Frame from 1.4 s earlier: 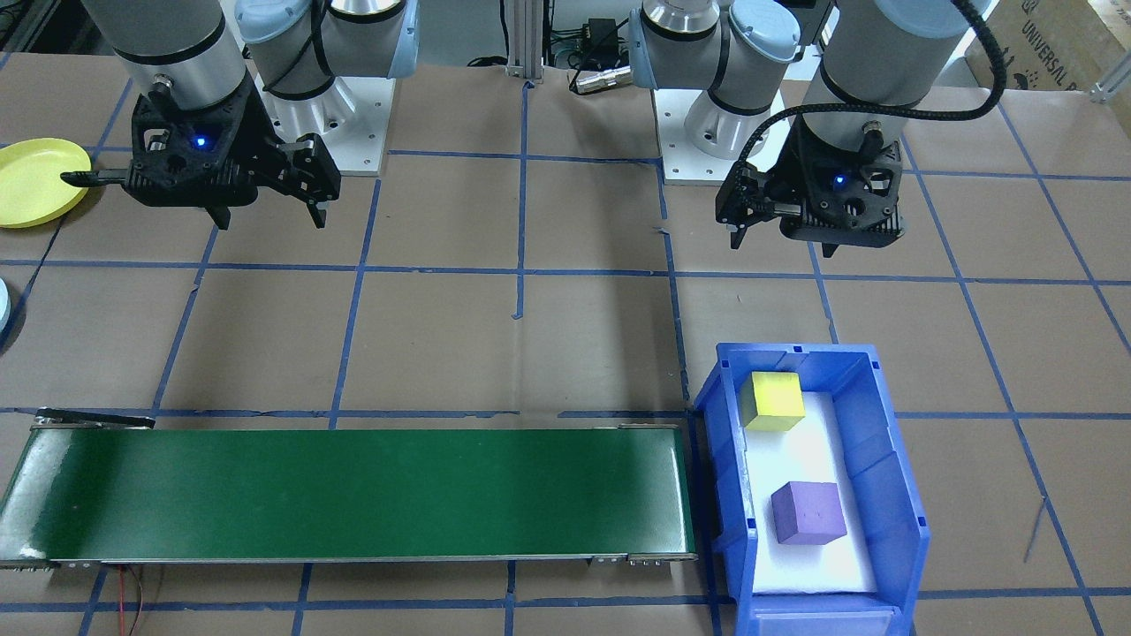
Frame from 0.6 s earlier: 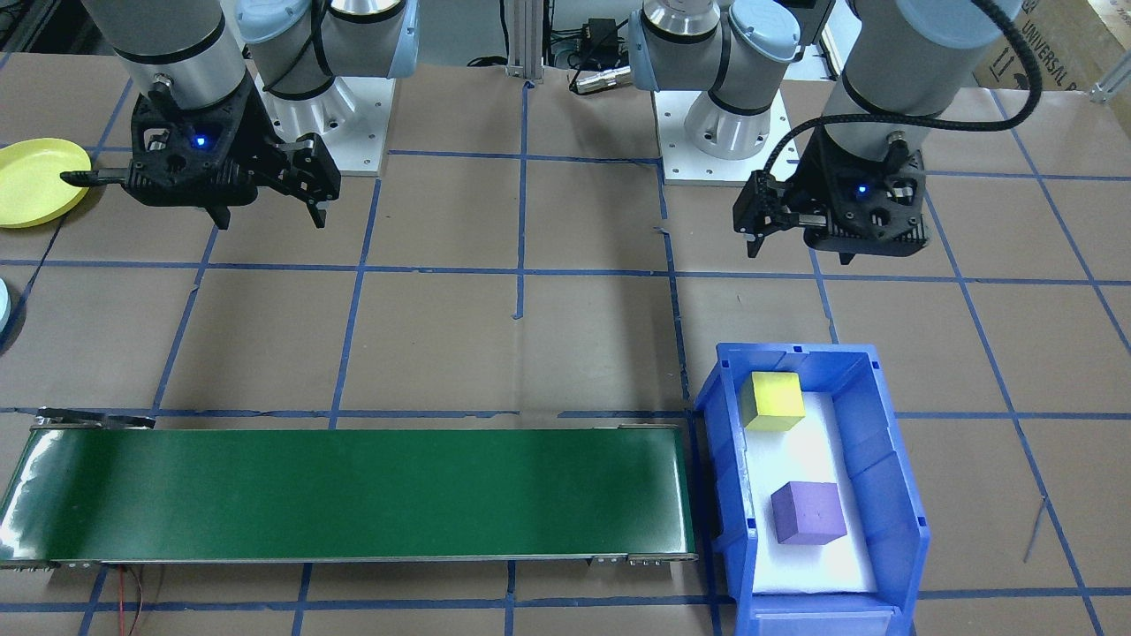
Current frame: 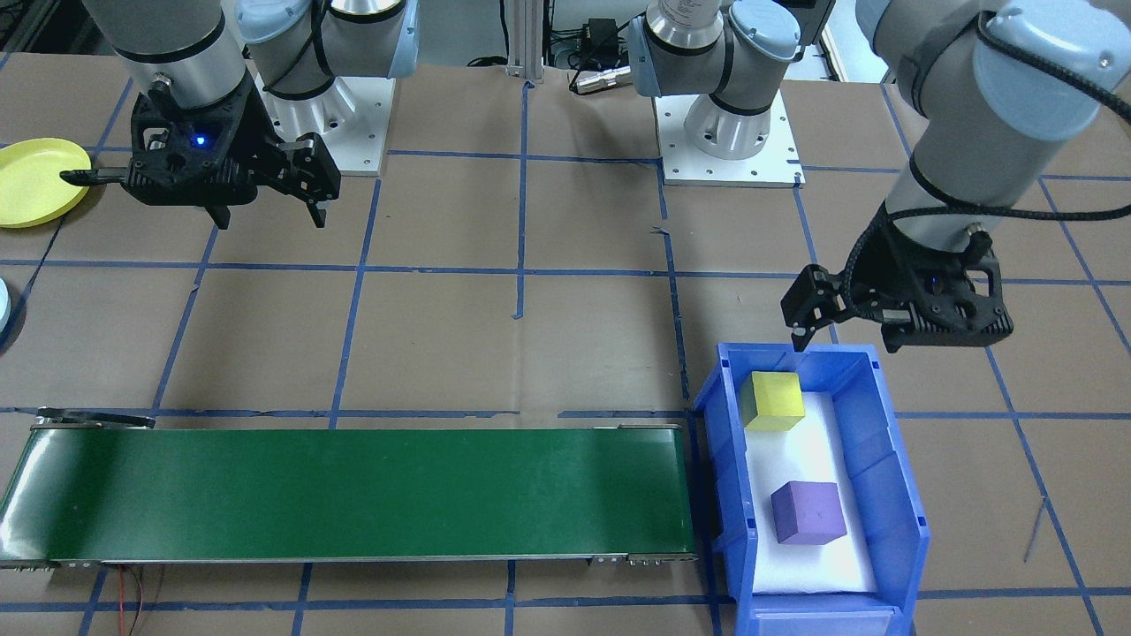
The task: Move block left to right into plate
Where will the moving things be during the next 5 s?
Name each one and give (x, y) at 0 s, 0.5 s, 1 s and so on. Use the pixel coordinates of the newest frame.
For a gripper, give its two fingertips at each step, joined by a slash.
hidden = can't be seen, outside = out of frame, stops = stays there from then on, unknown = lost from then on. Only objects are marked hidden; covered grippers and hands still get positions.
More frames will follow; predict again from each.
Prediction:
purple block: (809, 512) (809, 512) (809, 512) (809, 512) (809, 512) (807, 507) (800, 489) (792, 470) (763, 460) (666, 476) (629, 484)
robot's left gripper: (886, 347)/(801, 346) (896, 454)/(816, 455) (879, 523)/(805, 525) (866, 536)/(793, 537) (851, 532)/(783, 533) (811, 525)/(785, 525) (830, 527)/(802, 528) (863, 489)/(829, 488) (760, 462)/(727, 462) (689, 476)/(631, 480) (686, 473)/(611, 479)

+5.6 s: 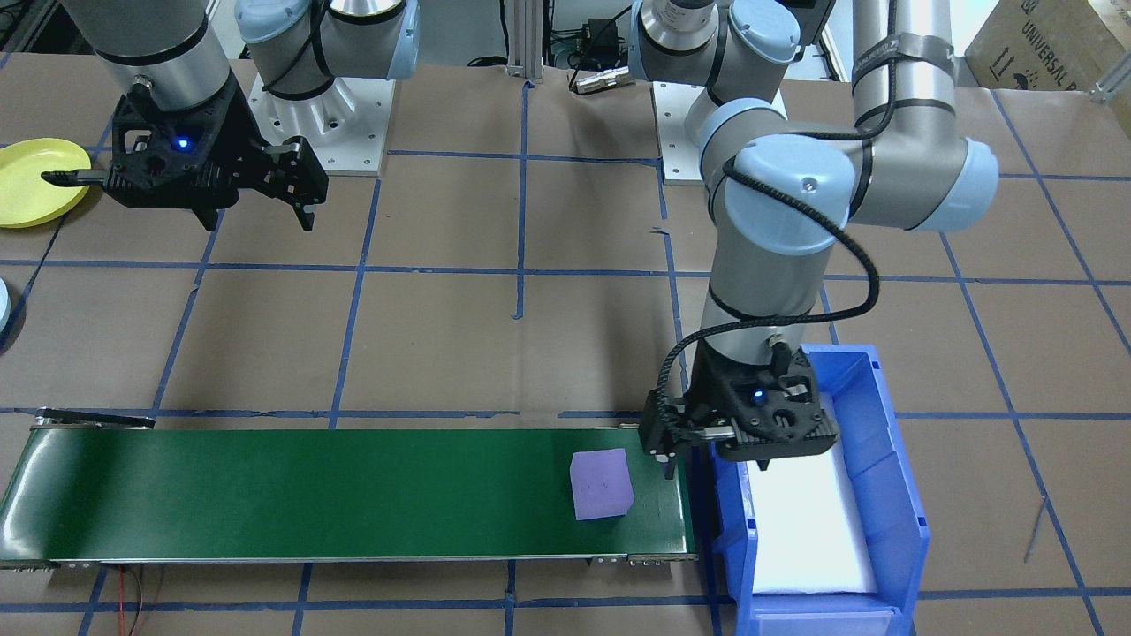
purple block: (601, 482) (574, 483) (546, 483) (519, 484) (490, 484) (462, 484) (433, 484) (402, 484) (372, 484) (345, 486) (314, 486)
robot's left gripper: (757, 464)/(672, 472) (908, 444)/(824, 453) (886, 425)/(813, 430) (836, 416)/(770, 418) (819, 418)/(762, 419) (811, 416)/(755, 417) (801, 408)/(747, 409) stops
robot's right gripper: (307, 224)/(218, 224) (287, 228)/(197, 226) (233, 252)/(144, 250) (146, 329)/(57, 327) (149, 396)/(65, 403) (170, 425)/(100, 438) (173, 423)/(110, 435) (167, 425)/(103, 437) (170, 423)/(107, 434) (171, 424)/(109, 435) (163, 441)/(101, 450)

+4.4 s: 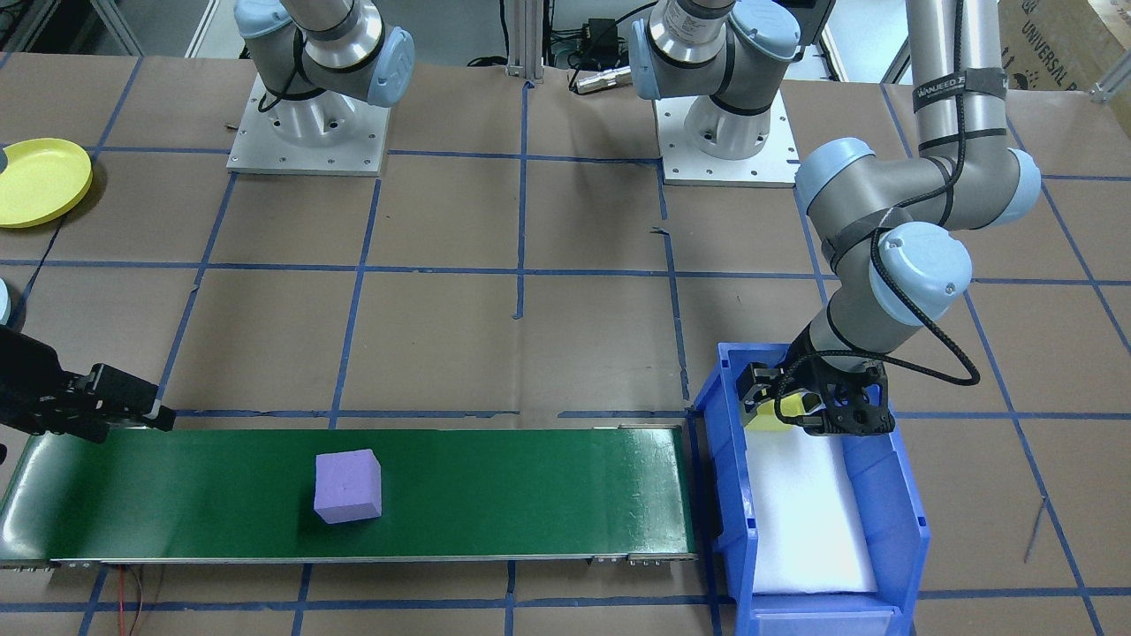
purple block: (348, 486) (317, 486) (286, 486) (255, 486) (225, 486) (195, 486) (166, 486) (144, 484) (121, 481) (91, 477) (62, 473)
yellow block: (772, 401) (772, 401) (772, 401) (772, 401) (772, 401) (779, 406) (792, 411) (817, 395) (818, 392) (738, 432) (657, 472)
robot's left gripper: (804, 407)/(749, 408) (805, 408)/(750, 408) (804, 408)/(750, 409) (801, 409)/(747, 410) (795, 408)/(746, 408) (783, 411)/(754, 411) (810, 420)/(779, 420) (884, 381)/(844, 382) (830, 393)/(787, 392) (696, 439)/(656, 437) (678, 471)/(639, 469)
robot's right gripper: (172, 423)/(109, 435) (165, 438)/(103, 448) (162, 461)/(103, 471) (167, 471)/(110, 482) (162, 477)/(102, 487) (167, 470)/(106, 478) (169, 479)/(107, 487) (167, 476)/(102, 483) (165, 477)/(100, 483) (152, 480)/(138, 481) (95, 473)/(80, 473)

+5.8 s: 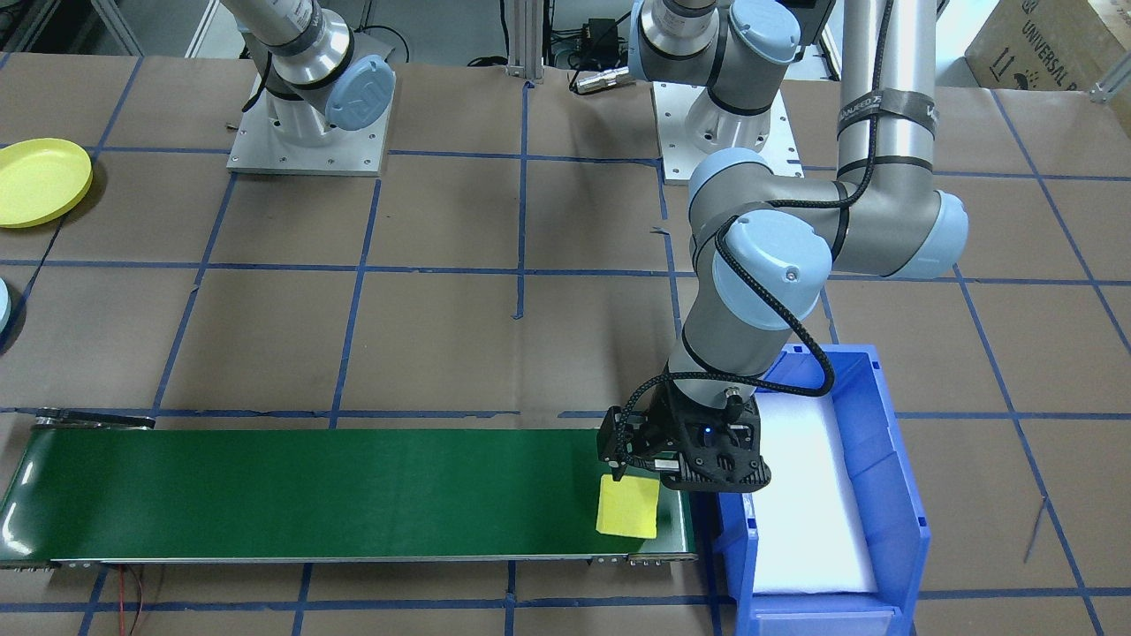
yellow block: (629, 502) (598, 501) (568, 501) (537, 500) (508, 500) (479, 500) (449, 500) (418, 500) (387, 500) (356, 500) (325, 500)
robot's left gripper: (694, 475)/(616, 472) (727, 416)/(641, 415) (771, 302)/(678, 304) (798, 243)/(708, 249) (803, 223)/(714, 230) (797, 223)/(709, 230) (793, 225)/(706, 231) (791, 225)/(703, 230) (787, 224)/(699, 229) (784, 225)/(697, 230) (774, 227)/(688, 230)
robot's right gripper: outside outside outside outside (9, 407)/outside (107, 475)/(37, 481) (123, 499)/(50, 517) (138, 493)/(71, 506) (139, 495)/(76, 502) (143, 493)/(80, 501) (148, 490)/(86, 498)

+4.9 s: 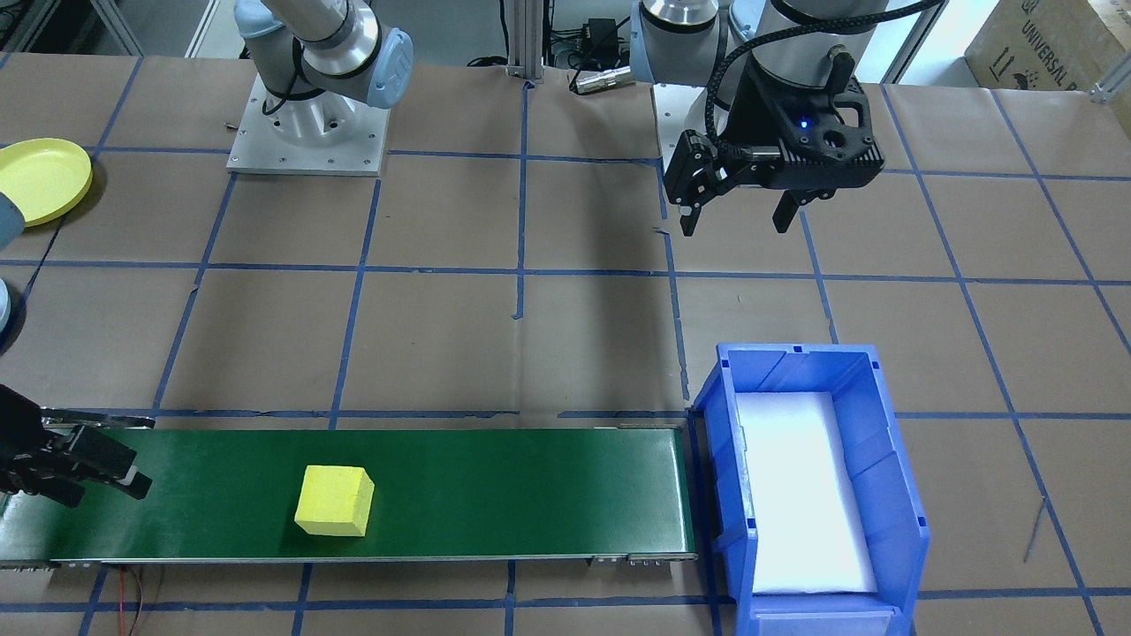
yellow block: (334, 500) (302, 500) (270, 500) (239, 500) (209, 500) (178, 501) (148, 501) (111, 486) (60, 437) (10, 388) hidden
robot's right gripper: (147, 491)/(85, 498) (150, 488)/(89, 495) (149, 488)/(87, 495) (151, 488)/(91, 494) (151, 488)/(91, 495) (154, 489)/(94, 495) (148, 496)/(91, 497) (143, 508)/(95, 505) (101, 501)/(69, 500) (9, 419)/outside outside

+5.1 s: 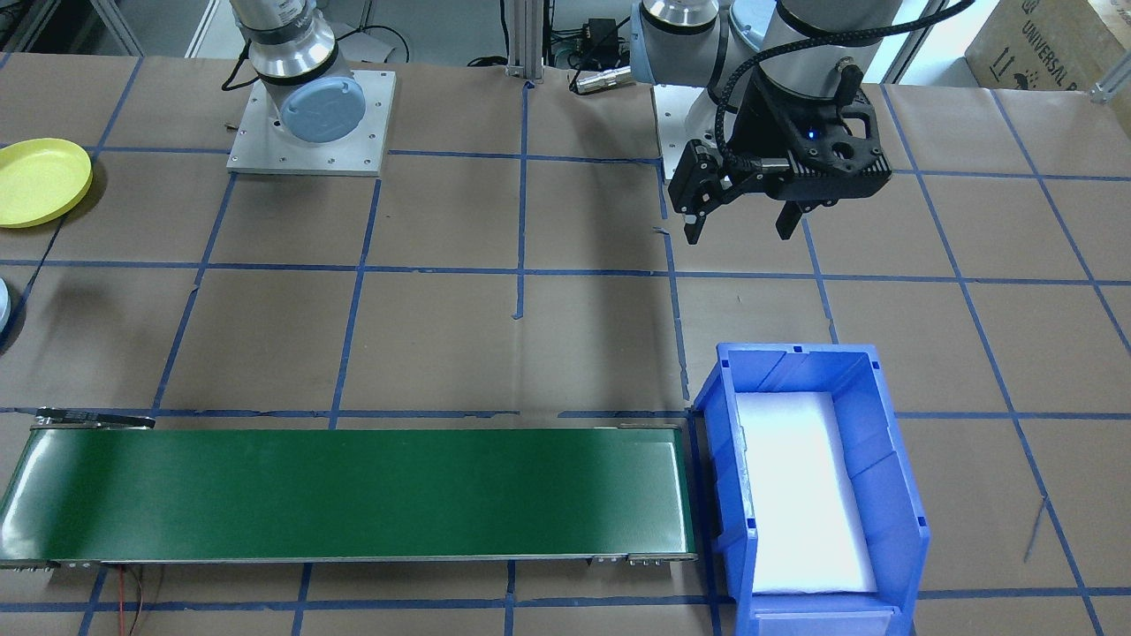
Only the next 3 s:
robot's right gripper: outside (21, 172)/outside (29, 165)/outside outside outside (145, 159)/(42, 153) (263, 176)/(166, 183)

